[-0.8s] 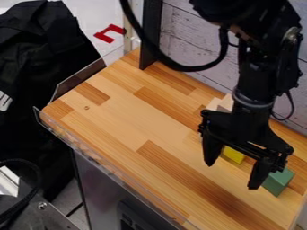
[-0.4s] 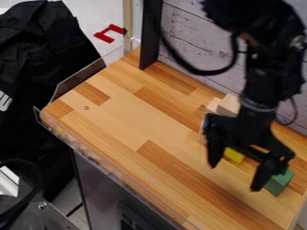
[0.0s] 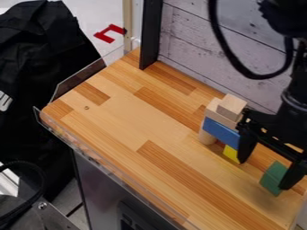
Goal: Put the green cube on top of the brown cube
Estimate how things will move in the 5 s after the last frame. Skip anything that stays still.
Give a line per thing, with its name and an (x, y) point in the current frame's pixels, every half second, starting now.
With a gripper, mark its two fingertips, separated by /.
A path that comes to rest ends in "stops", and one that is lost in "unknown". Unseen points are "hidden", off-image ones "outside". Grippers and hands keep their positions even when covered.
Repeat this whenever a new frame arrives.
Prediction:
green cube: (277, 179) (277, 179) (277, 179) (277, 179) (275, 177) (277, 167) (291, 121) (273, 98) (256, 95) (244, 92) (237, 89)
black robot gripper: (240, 162)/(283, 189) (249, 165)/(290, 191) (254, 164)/(294, 188) (257, 165)/(295, 189) (256, 171)/(289, 190) (259, 168)/(287, 183) (269, 125)/(302, 139) (251, 104)/(284, 118) (235, 101)/(268, 114) (225, 98)/(257, 110) (219, 95)/(250, 106)

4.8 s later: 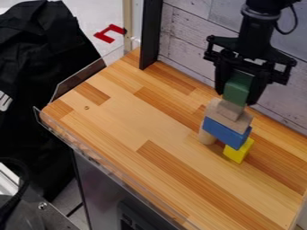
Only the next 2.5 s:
green cube: (238, 88) (236, 90) (235, 92) (236, 95) stops
black robot gripper: (220, 94)/(250, 105) (218, 95)/(249, 107) (216, 97)/(247, 108) (217, 99)/(248, 111) (214, 98)/(254, 114) (216, 90)/(258, 106)

